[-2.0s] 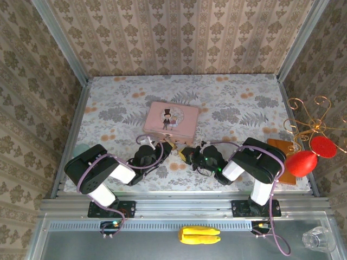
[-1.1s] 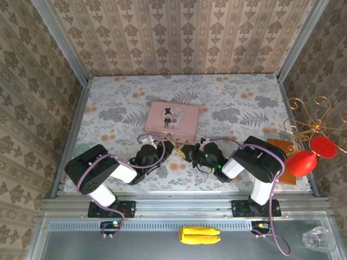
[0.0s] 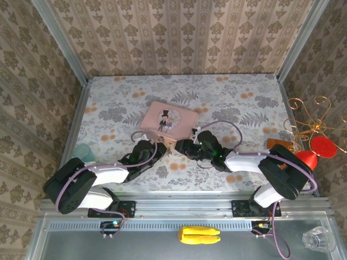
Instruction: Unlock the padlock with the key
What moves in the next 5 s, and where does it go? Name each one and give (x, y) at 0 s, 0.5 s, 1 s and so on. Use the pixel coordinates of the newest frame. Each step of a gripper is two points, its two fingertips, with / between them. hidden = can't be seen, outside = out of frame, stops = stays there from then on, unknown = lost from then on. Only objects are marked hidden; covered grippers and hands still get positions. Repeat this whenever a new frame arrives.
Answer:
brass padlock with key: (166, 146) (164, 146) (164, 148) (165, 149) (166, 150) (166, 150) (167, 150) (169, 150) (169, 152) stops
robot's left gripper: (165, 146)/(166, 145) (164, 146)/(165, 145) (164, 148)/(164, 148) (166, 150)/(167, 150) (167, 151)/(168, 150) (168, 151)/(169, 151) (168, 151)/(169, 150) (168, 151)/(171, 149) (164, 149)/(169, 145) (158, 145)/(164, 141) (138, 139)/(148, 138)
robot's right gripper: (174, 147)/(179, 149) (171, 161)/(177, 156) (170, 165)/(175, 158) (171, 162)/(175, 157) (171, 159)/(175, 155) (172, 158)/(175, 155) (171, 158)/(174, 156) (172, 160)/(174, 160) (172, 162)/(174, 161) (174, 162)/(181, 159) (169, 154)/(178, 152)

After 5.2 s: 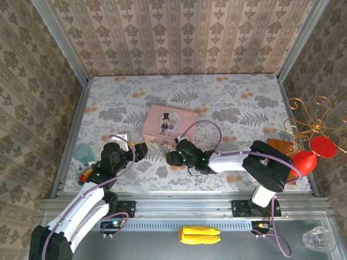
pink tin box: (170, 126) (170, 126) (170, 126) (171, 127) (173, 127) (177, 126) (181, 125) (183, 124) stops
brass padlock with key: (168, 153) (165, 152) (166, 152) (168, 152) (171, 152) (179, 152) (183, 151) (189, 149) (193, 147) (194, 143) (196, 139)
robot's left gripper: (134, 143)/(145, 143) (133, 143)/(145, 143) (133, 142)/(145, 142) (135, 143)/(148, 143) (135, 129)/(149, 127) (148, 128)/(161, 128) (152, 134)/(165, 134) (158, 137)/(171, 137) (163, 141)/(176, 141) (166, 150)/(179, 151) (166, 153)/(180, 154)
robot's right gripper: (169, 157)/(177, 155) (165, 155)/(171, 154) (166, 156)/(170, 155) (167, 155)/(169, 155) (174, 156)/(175, 156) (182, 156)/(183, 155) (185, 154)/(186, 154) (190, 153)/(191, 154) (194, 150)/(196, 150) (194, 144)/(195, 145) (196, 140)/(197, 141)

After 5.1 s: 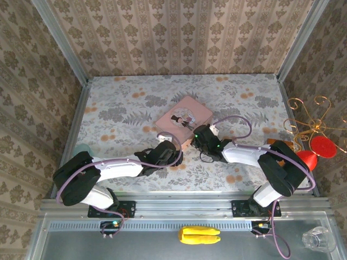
brass padlock with key: (196, 139) (199, 137) (198, 137) (198, 138) (202, 136) (203, 142) (201, 153) (205, 158) (208, 162) (211, 163) (214, 165)
robot's left gripper: (166, 153)/(180, 154) (165, 153)/(178, 154) (164, 152)/(177, 153) (163, 151)/(176, 152) (162, 149)/(175, 150) (151, 149)/(165, 149) (139, 148)/(153, 147) (138, 147)/(152, 147) (136, 148)/(150, 147) (132, 149)/(146, 147) (127, 146)/(141, 143)
robot's right gripper: (196, 140)/(197, 141) (197, 137)/(198, 138) (198, 136)/(199, 137) (198, 139)/(199, 139) (203, 136)/(204, 137) (202, 143)/(203, 144) (198, 157)/(200, 157) (205, 163)/(206, 163) (207, 167)/(209, 167) (205, 166)/(211, 166) (196, 138)/(206, 137)

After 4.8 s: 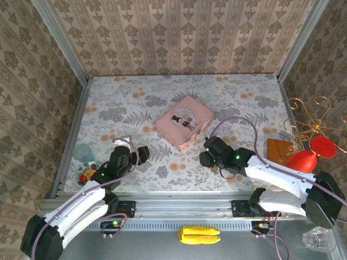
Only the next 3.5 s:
robot's left gripper: (131, 149)/(145, 147) (121, 133)/(139, 128) (108, 123)/(128, 120) (107, 121)/(127, 123) (104, 123)/(123, 123) stops
robot's right gripper: (203, 158)/(210, 156) (193, 123)/(214, 121) (210, 116)/(232, 112) (224, 124)/(243, 119) (228, 123)/(248, 120) (232, 120)/(252, 119) stops

